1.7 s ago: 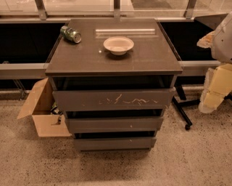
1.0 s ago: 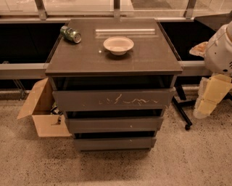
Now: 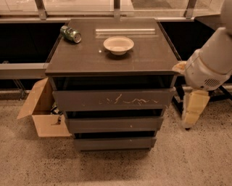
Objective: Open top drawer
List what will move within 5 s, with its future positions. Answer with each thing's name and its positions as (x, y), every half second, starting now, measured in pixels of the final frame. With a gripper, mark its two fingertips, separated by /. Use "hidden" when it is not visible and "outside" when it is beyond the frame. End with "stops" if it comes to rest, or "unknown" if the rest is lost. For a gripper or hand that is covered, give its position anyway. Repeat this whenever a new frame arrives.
robot gripper with yellow fingers: (173, 69)/(186, 126) (165, 78)/(180, 129) (158, 86)/(170, 128) (156, 86)/(169, 127) (152, 86)/(166, 125) (149, 84)/(163, 123) (146, 83)/(159, 122) (144, 83)/(155, 120) (142, 85)/(151, 116) (141, 88)/(146, 110) (140, 92)/(143, 107)

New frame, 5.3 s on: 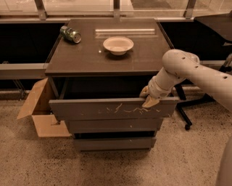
gray drawer with scratched front: (114, 97) (114, 97) (114, 97) (114, 97) (114, 98) (114, 99) (114, 102) (114, 105) stops
robot gripper with yellow fingers: (140, 96)/(143, 106) (140, 96)/(143, 106) (138, 95)/(145, 112) (136, 95)/(149, 122) (134, 94)/(152, 131) (134, 99)/(147, 127) (134, 106)/(138, 116) (135, 111)/(140, 120) (135, 112)/(140, 120) (135, 112)/(139, 121) (136, 113)/(139, 122)

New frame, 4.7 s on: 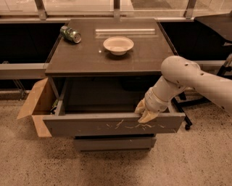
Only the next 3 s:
robot gripper with yellow fingers: (135, 113)/(139, 122) (136, 113)/(139, 123) (136, 114)/(140, 123) (133, 110)/(144, 131) (132, 104)/(149, 136) (134, 96)/(156, 136) (142, 86)/(165, 131)

